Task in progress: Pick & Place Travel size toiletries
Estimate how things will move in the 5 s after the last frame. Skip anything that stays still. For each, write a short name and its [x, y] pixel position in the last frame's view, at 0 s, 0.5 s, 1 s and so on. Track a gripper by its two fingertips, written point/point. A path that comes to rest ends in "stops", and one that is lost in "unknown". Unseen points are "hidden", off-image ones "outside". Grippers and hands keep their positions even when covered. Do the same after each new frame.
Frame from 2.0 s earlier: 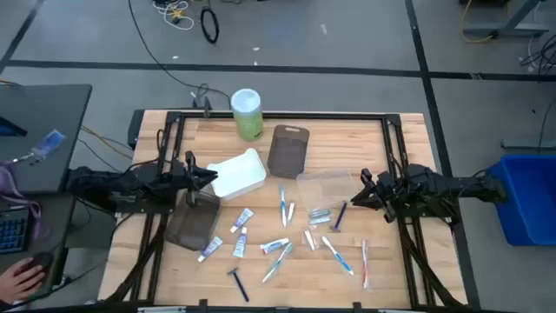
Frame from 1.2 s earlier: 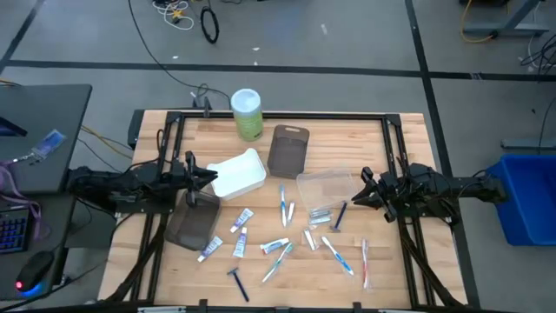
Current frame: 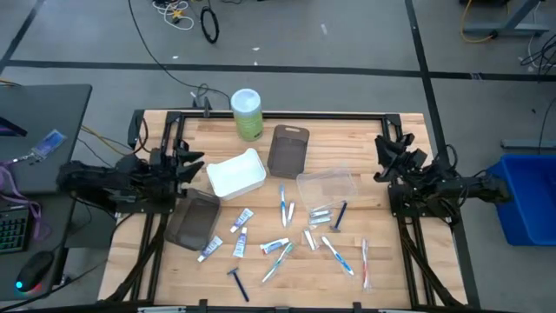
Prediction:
blue and white toothpaste tube: [275, 246] [275, 246] [275, 246] [275, 246] [275, 248] [272, 238] [242, 199] [198, 209] hidden hidden hidden
robot's left gripper: [206, 154]/[206, 162] [251, 158]/[253, 169] [264, 201]/[264, 210] [273, 233]/[272, 246] [273, 241]/[273, 253] [271, 234]/[271, 238] [238, 201]/[239, 203] [185, 213]/[187, 215] [186, 217]/[193, 224] [234, 218]/[237, 228] [243, 252]/[241, 263]
robot's right gripper: [373, 139]/[375, 136] [350, 153]/[352, 147] [327, 197]/[326, 189] [305, 205]/[305, 188] [302, 200]/[302, 183] [302, 200]/[302, 186] [301, 202]/[301, 190] stops

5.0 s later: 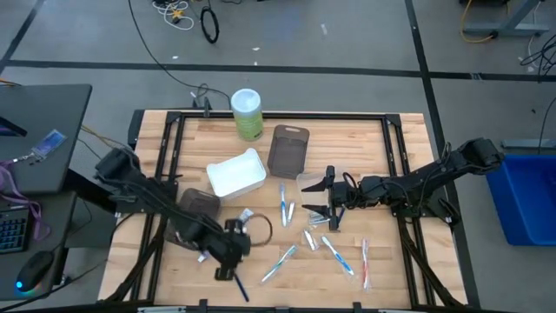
black razor: [239, 283] [239, 283] [239, 283] [240, 283] [240, 255] [240, 219] [241, 184] [238, 177] [235, 177] stops
robot's left gripper: [243, 252]/[241, 263] [241, 271]/[235, 282] [243, 280]/[237, 290] [239, 281]/[233, 290] [241, 280]/[240, 281] [243, 202]/[243, 204] [239, 167]/[240, 169] [236, 171]/[239, 175] [240, 164]/[242, 171] [239, 159]/[241, 166] [247, 160]/[249, 167]
robot's right gripper: [302, 205]/[301, 191] [302, 206]/[301, 191] [302, 205]/[301, 192] [302, 206]/[301, 190] [302, 206]/[301, 191] [302, 205]/[301, 192] [302, 205]/[301, 192] [302, 207]/[302, 193] [302, 208]/[302, 194] [302, 207]/[302, 194] [287, 209]/[287, 197]

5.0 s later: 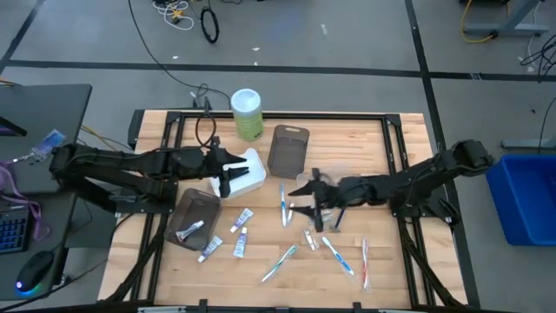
blue and white toothbrush: [338, 256] [338, 256] hidden hidden hidden [290, 146] stops
robot's right gripper: [287, 209]/[287, 197] [326, 248]/[330, 239] [333, 252]/[338, 243] [319, 247]/[319, 247] [293, 144]/[293, 144] [286, 140]/[287, 139] [287, 144]/[292, 139] [298, 204]/[299, 196] [306, 235]/[310, 226] [308, 243]/[311, 235] [311, 241]/[314, 233]

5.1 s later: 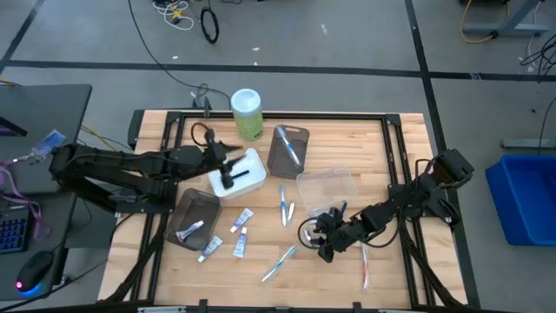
small wrapped white tube: [310, 239] [310, 239] [310, 239] [310, 239] hidden hidden hidden hidden hidden hidden [331, 182]
robot's left gripper: [243, 146]/[246, 153] [229, 112]/[234, 118] [204, 80]/[212, 86] [238, 125]/[243, 131] [245, 134]/[248, 141] [245, 138]/[248, 145] [245, 139]/[248, 146] [245, 140]/[248, 147] [249, 144]/[252, 150] [253, 147]/[257, 154] [255, 152]/[258, 159]
robot's right gripper: [311, 240]/[314, 232] [313, 239]/[317, 229] [312, 235]/[316, 226] [306, 242]/[309, 234] [301, 242]/[304, 233] [303, 237]/[307, 229] [310, 238]/[315, 231] [311, 229]/[312, 227] [327, 180]/[328, 177] [322, 182]/[325, 173] [300, 173]/[303, 164]

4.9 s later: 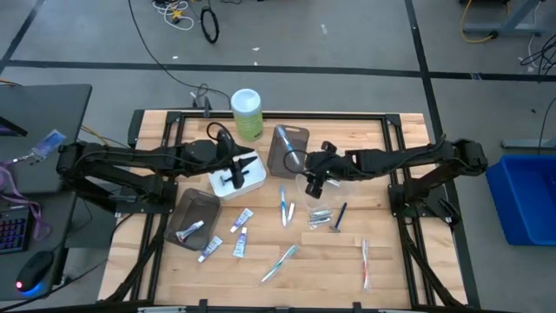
blue and white toothpaste tube: [242, 219] [242, 219] [242, 219] [242, 219] [242, 219] [242, 219] [242, 219] [242, 219] hidden hidden [190, 221]
robot's left gripper: [255, 151]/[257, 157] [258, 160]/[260, 166] [257, 158]/[260, 163] [261, 184]/[262, 191] [252, 219]/[252, 226] [239, 221]/[241, 228] [237, 222]/[238, 226] [237, 224]/[237, 224] [237, 214]/[237, 214] [195, 210]/[196, 211] [191, 213]/[193, 218]
robot's right gripper: [302, 174]/[306, 164] [297, 174]/[301, 165] [298, 178]/[301, 170] [298, 181]/[300, 173] [296, 186]/[298, 178] [293, 191]/[294, 183] stops

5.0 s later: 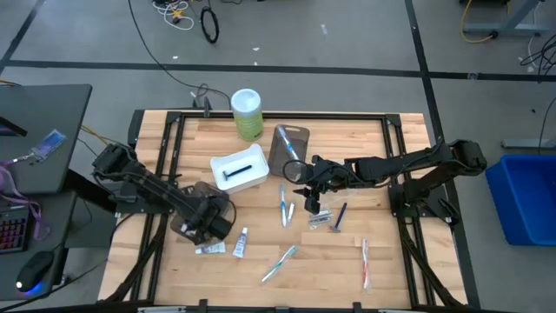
dark blue razor: [340, 217] [340, 217] hidden hidden hidden hidden hidden [314, 221] [289, 195] [280, 176] [279, 169]
robot's left gripper: [191, 213]/[193, 218] [233, 197]/[236, 204] [255, 205]/[256, 212] [252, 194]/[250, 204] [237, 157]/[238, 165] [237, 158]/[238, 166] [242, 158]/[243, 165] [246, 161]/[248, 168] [262, 179]/[262, 186] [289, 176]/[289, 184] [293, 170]/[292, 178]
robot's right gripper: [294, 191]/[296, 184] [292, 190]/[294, 183] [297, 195]/[298, 188] [307, 217]/[306, 210] [339, 221]/[337, 214] [341, 224]/[338, 217] [334, 225]/[333, 223] [316, 224]/[316, 223] [288, 191]/[289, 188] [282, 176]/[283, 173] [280, 168]/[281, 165]

